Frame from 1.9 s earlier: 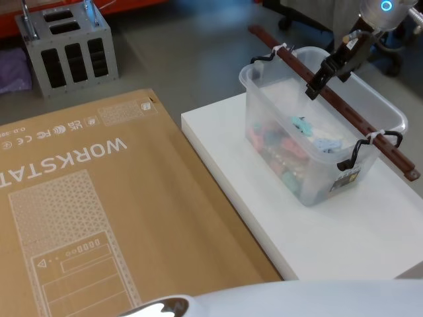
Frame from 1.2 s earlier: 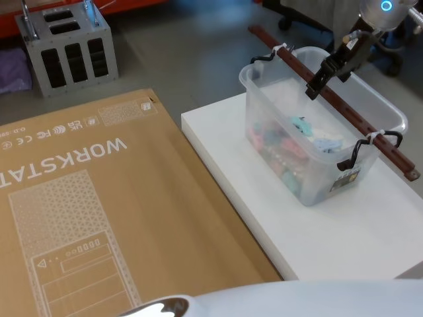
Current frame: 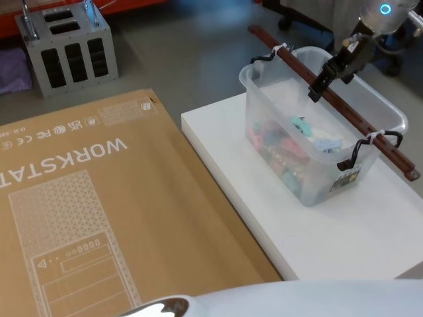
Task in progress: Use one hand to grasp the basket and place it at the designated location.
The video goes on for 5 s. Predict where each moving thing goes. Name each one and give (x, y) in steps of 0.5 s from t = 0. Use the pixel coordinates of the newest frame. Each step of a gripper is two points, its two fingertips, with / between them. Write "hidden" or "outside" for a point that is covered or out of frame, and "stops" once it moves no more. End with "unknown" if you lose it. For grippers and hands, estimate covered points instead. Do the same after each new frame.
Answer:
clear plastic basket with brown handle: (320, 125) (320, 125) (320, 125) (320, 126) (320, 129) (321, 134) (321, 134) (321, 132) (321, 130) stops
black robot gripper: (313, 99)/(346, 82) (311, 106)/(345, 92) (297, 107)/(331, 94) (289, 110)/(322, 101) (290, 120)/(323, 109) (293, 128)/(325, 115) (295, 128)/(321, 118) (300, 123)/(318, 115) (304, 118)/(315, 113) (309, 112)/(317, 109) (314, 110)/(321, 107)

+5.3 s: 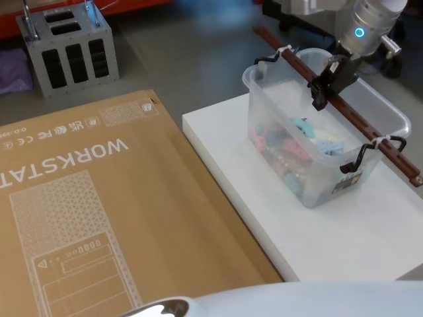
clear plastic basket with brown handle: (323, 127) (321, 115) (317, 100) (306, 101) (293, 101) (276, 99) (257, 101) (236, 116) (220, 137) (208, 153) (195, 168)
black robot gripper: (318, 108)/(323, 106) (317, 98)/(321, 95) (314, 86)/(319, 83) (303, 86)/(308, 82) (292, 85)/(296, 81) (276, 82)/(280, 78) (257, 83)/(261, 79) (235, 97)/(239, 91) (217, 116)/(220, 110) (205, 134)/(208, 127) (191, 151)/(193, 145)

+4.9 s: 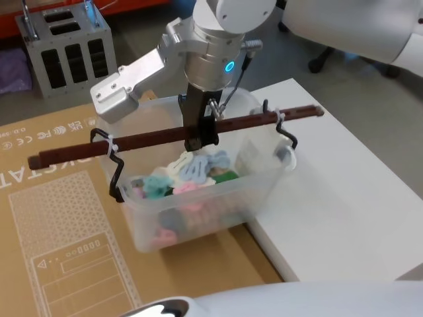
clear plastic basket with brown handle: (196, 167) (188, 176) (168, 195) (158, 207) (160, 210) (162, 213) (163, 215) (162, 213) stops
black robot gripper: (193, 150)/(194, 143) (182, 159)/(184, 152) (162, 176)/(164, 170) (149, 192)/(150, 186) (153, 196)/(153, 190) (156, 201)/(155, 195) (160, 205)/(157, 197) (165, 209)/(156, 188) (169, 211)/(154, 176) (166, 206)/(149, 165) (164, 198)/(147, 156)

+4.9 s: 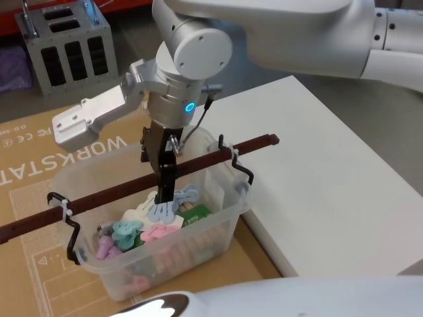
black robot gripper: (163, 202)/(146, 161) (169, 180)/(153, 136) (174, 168)/(158, 123) (175, 175)/(158, 130) (173, 191)/(154, 146) (170, 204)/(150, 159) (168, 212)/(148, 168) (168, 217)/(150, 176) (166, 213)/(153, 182) (164, 200)/(159, 187) (165, 190)/(163, 182)

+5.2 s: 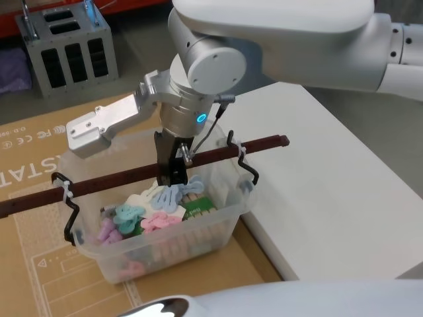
clear plastic basket with brown handle: (161, 199) (161, 180) (173, 151) (195, 124) (225, 112) (263, 111) (296, 112) (317, 111) (327, 116) (324, 121) (321, 124)
black robot gripper: (165, 186)/(165, 180) (166, 164)/(167, 157) (182, 133)/(185, 127) (206, 106)/(210, 101) (234, 96)/(238, 91) (271, 96)/(275, 91) (303, 97)/(308, 93) (320, 99)/(325, 95) (327, 102)/(331, 99) (321, 105)/(326, 102) (315, 109)/(322, 105)

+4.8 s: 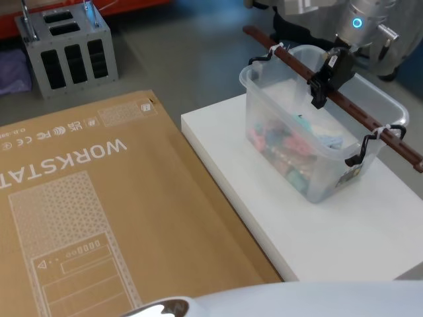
black robot gripper: (317, 107)/(322, 104) (313, 111)/(322, 107) (305, 114)/(327, 105) (303, 112)/(332, 99) (302, 100)/(335, 85) (304, 87)/(337, 73) (309, 71)/(341, 58) (313, 61)/(345, 50) stops

